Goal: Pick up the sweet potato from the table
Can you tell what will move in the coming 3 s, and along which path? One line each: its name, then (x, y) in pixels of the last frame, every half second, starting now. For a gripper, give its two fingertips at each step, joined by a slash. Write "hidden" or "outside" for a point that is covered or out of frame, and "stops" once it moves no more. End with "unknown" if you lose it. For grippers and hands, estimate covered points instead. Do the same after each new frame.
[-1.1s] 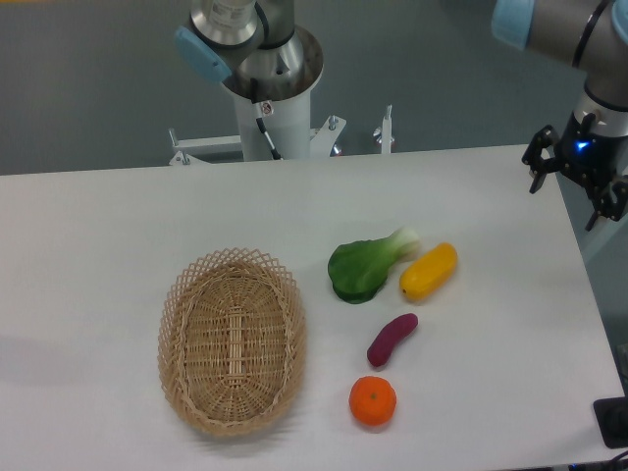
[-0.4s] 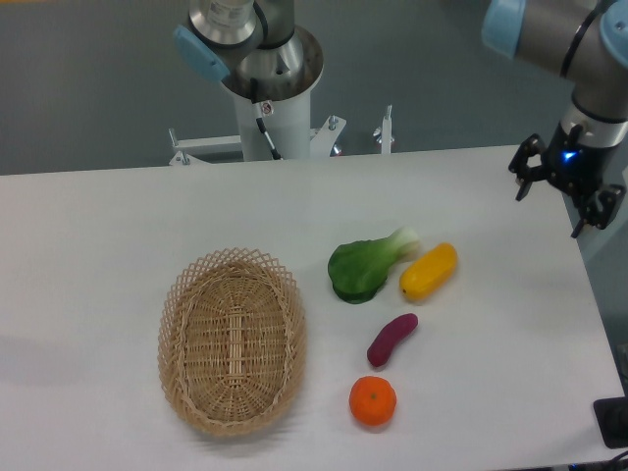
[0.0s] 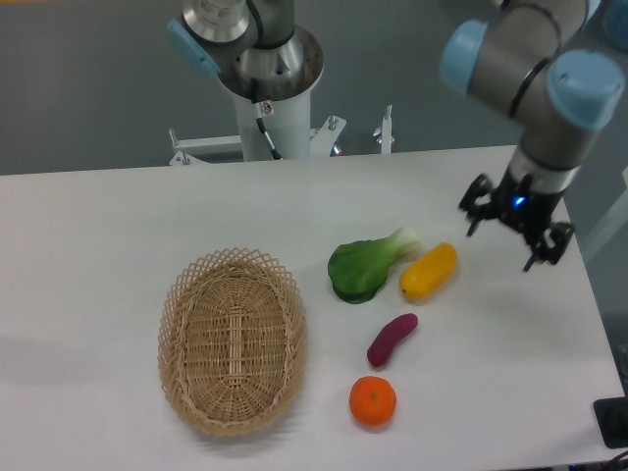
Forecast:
purple sweet potato: (391, 339) (391, 339) (391, 339) (391, 339) (396, 336) (419, 325) (441, 314)
gripper: (528, 261)/(477, 230) (449, 327)/(397, 303) (411, 354)/(364, 327) (409, 350)/(364, 325) (397, 349)/(376, 337) (402, 351)/(384, 340) (447, 327)/(425, 315)

